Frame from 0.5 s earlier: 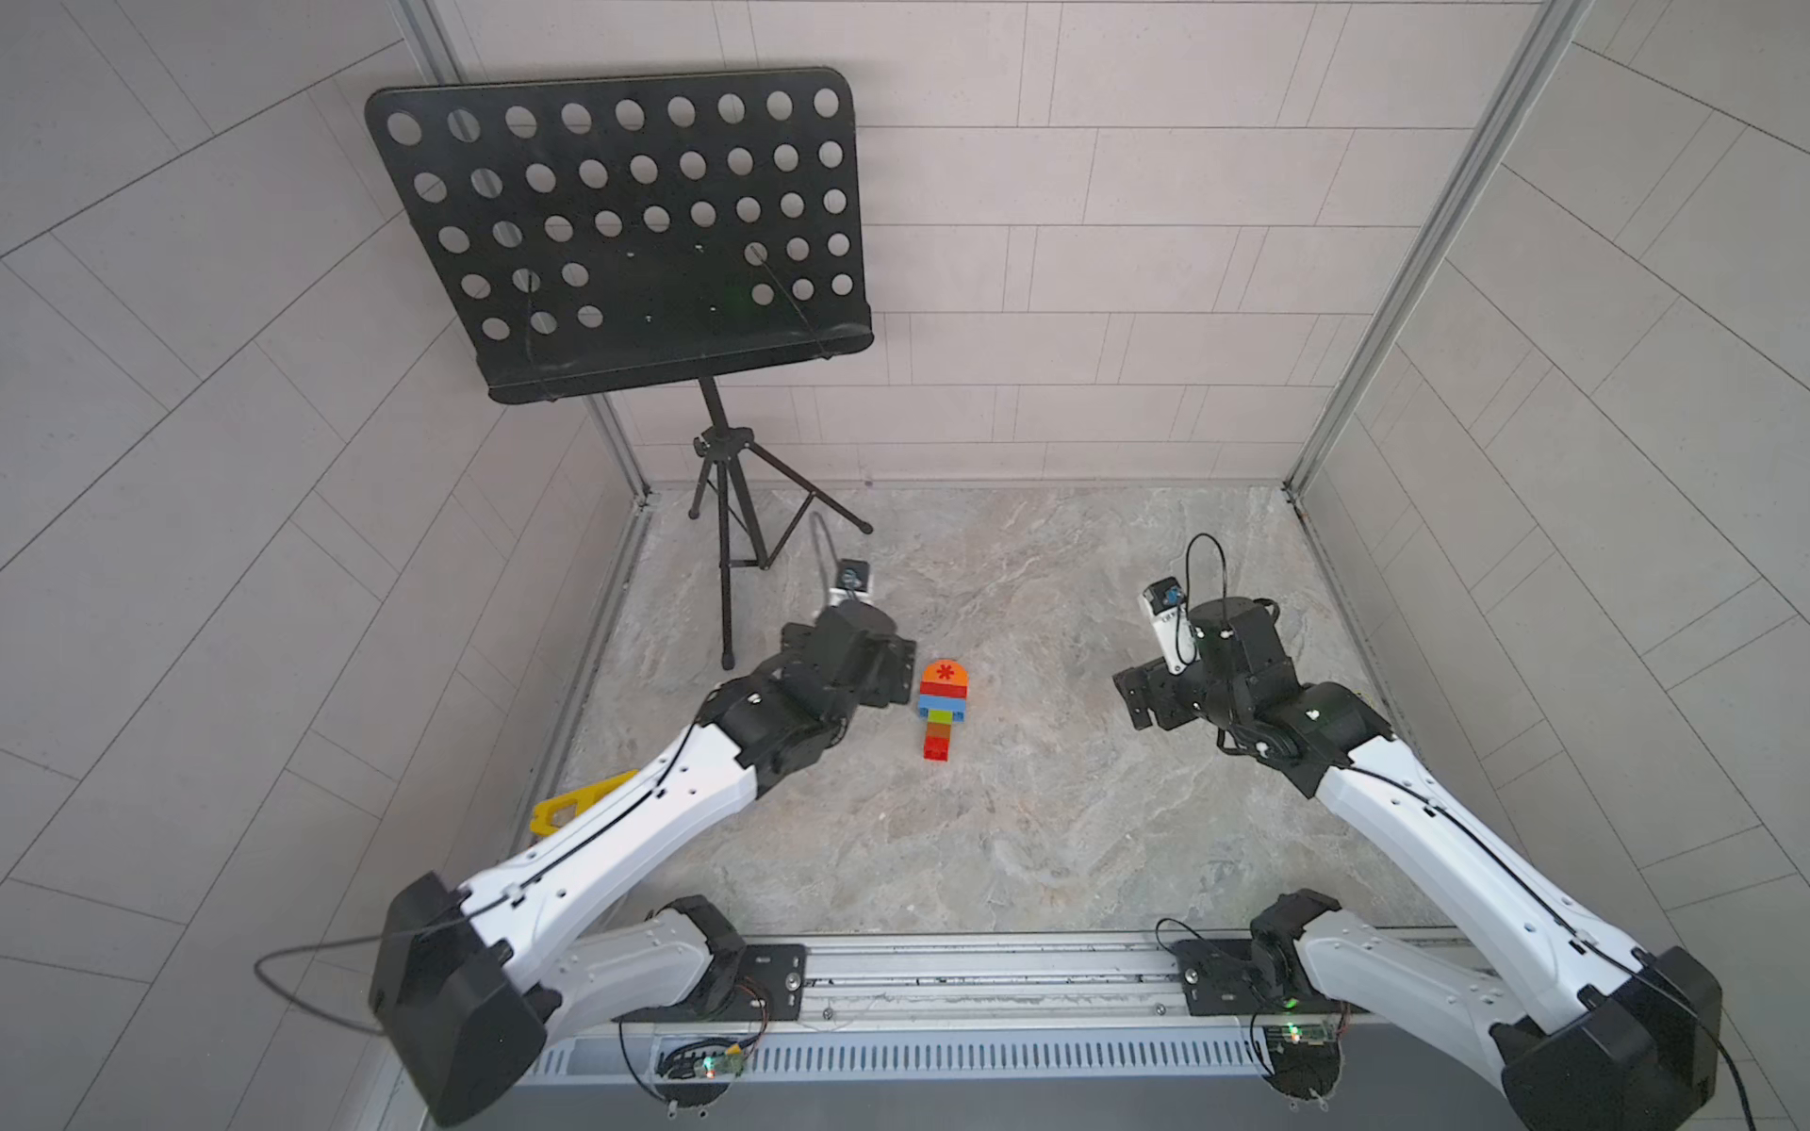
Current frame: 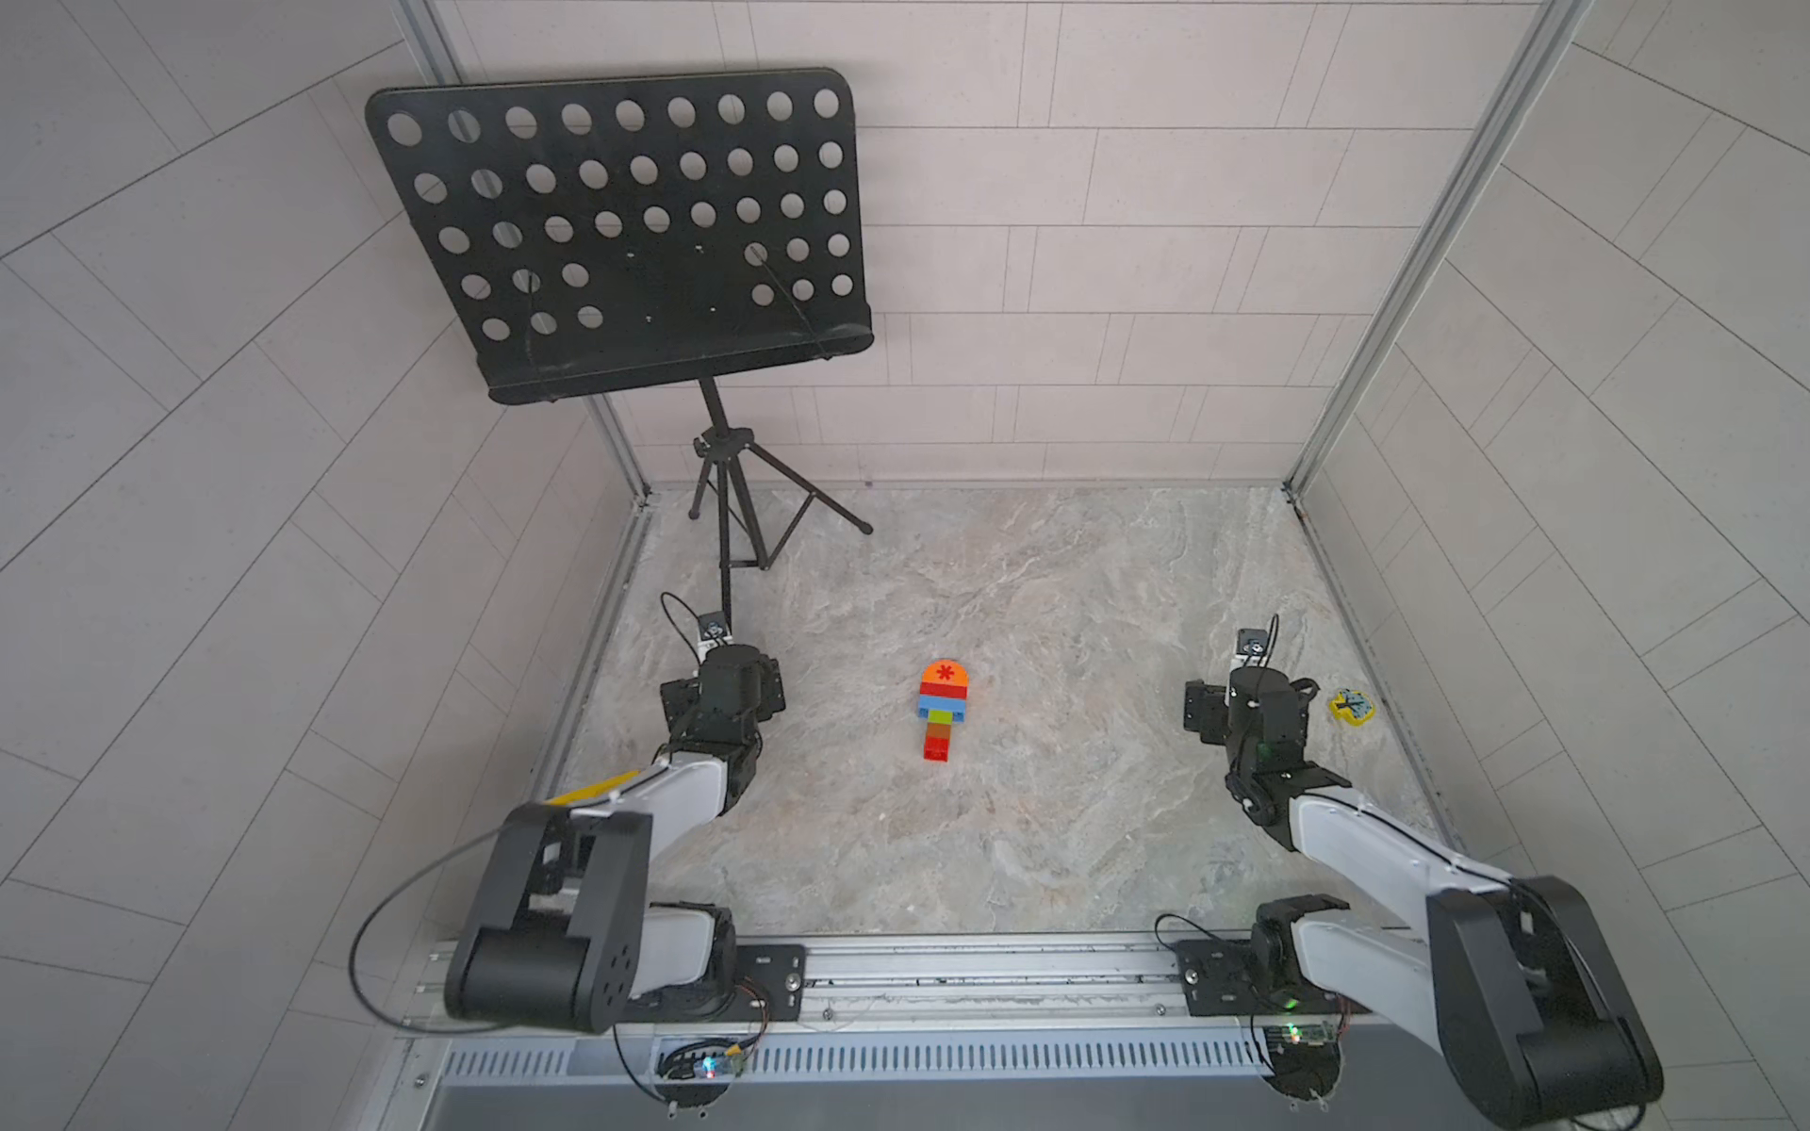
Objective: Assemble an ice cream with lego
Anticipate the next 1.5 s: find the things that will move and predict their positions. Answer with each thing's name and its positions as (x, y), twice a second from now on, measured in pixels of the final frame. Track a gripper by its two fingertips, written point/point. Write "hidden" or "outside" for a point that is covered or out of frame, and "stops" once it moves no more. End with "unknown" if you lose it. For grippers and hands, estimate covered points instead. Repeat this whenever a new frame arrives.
right gripper: (1213, 721)/(1244, 718) (1196, 681)/(1230, 679) stops

